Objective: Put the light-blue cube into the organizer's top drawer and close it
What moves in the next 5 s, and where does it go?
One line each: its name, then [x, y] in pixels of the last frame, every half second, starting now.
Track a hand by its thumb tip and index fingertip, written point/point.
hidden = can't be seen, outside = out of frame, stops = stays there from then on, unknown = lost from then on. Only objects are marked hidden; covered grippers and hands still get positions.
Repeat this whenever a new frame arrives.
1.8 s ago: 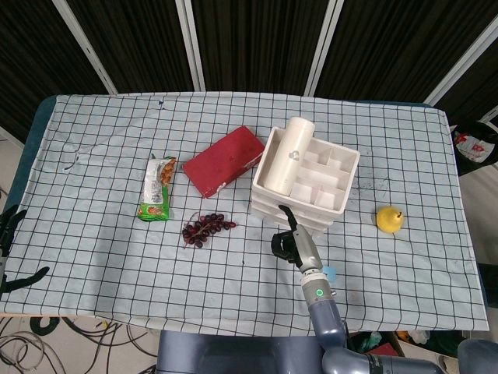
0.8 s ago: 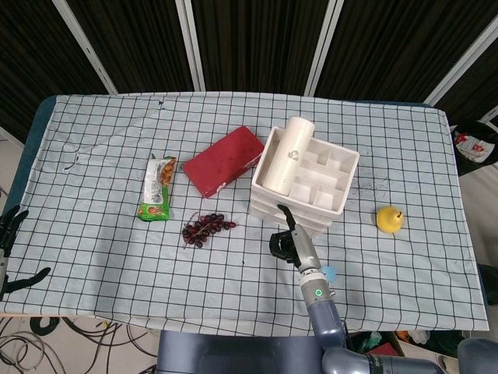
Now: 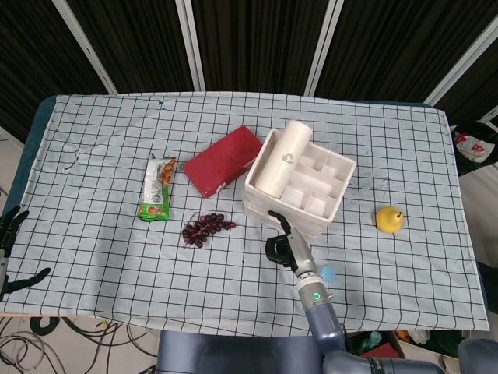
clear top drawer: [296, 187] [291, 199] [288, 206] [288, 206] [287, 209] [284, 217] [281, 222] stops
left robot hand: [51, 269]/[29, 211] [51, 269]/[30, 212] [52, 270]/[31, 212] [53, 270]/[33, 213] [54, 270]/[33, 213] [54, 270]/[34, 213] [55, 270]/[35, 213] [56, 270]/[36, 213] stops
right robot hand: [269, 239]/[268, 212] [269, 256]/[268, 224] [273, 263]/[272, 226] [286, 255]/[284, 218] [295, 251]/[290, 224] [295, 253]/[286, 239] [291, 266]/[289, 234] [318, 277]/[324, 229] [353, 290]/[358, 247] [340, 301]/[341, 266] [329, 292]/[329, 263]

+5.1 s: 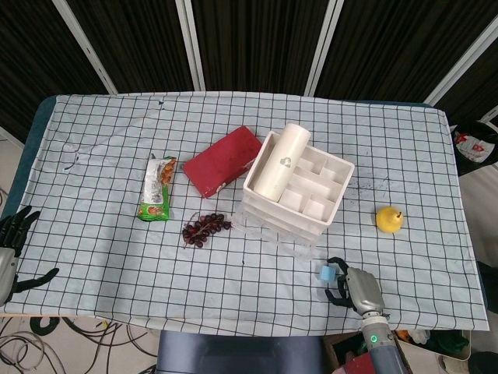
light-blue cube: [328, 274] [327, 275] [330, 272] [315, 268] [292, 253] [285, 238] [288, 231] stops
right robot hand: [327, 290]/[328, 261] [328, 286]/[330, 265] [332, 282]/[334, 264] [318, 279]/[318, 258] [296, 263]/[295, 243] [289, 248]/[289, 229] [293, 242]/[291, 219] [291, 256]/[289, 244] [280, 286]/[279, 283] [257, 296]/[255, 293] [249, 274]/[247, 272]

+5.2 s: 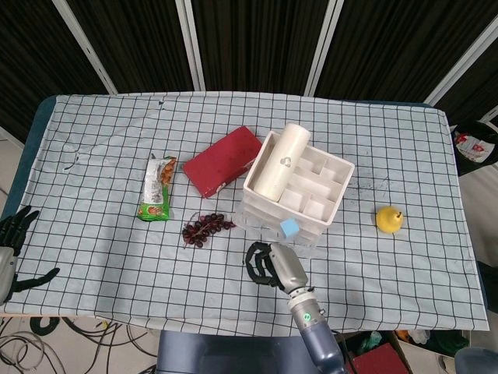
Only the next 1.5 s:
white drawer organizer: [296, 185] [296, 185] [302, 180] [306, 178]
clear top drawer: [283, 219] [295, 189] [302, 180] [306, 176]
cream cylindrical bottle: [282, 162] [282, 162] [288, 158] [291, 156]
right robot hand: [247, 263]/[246, 261] [263, 235]/[262, 232] [277, 226]/[276, 223] [296, 235]/[294, 233]

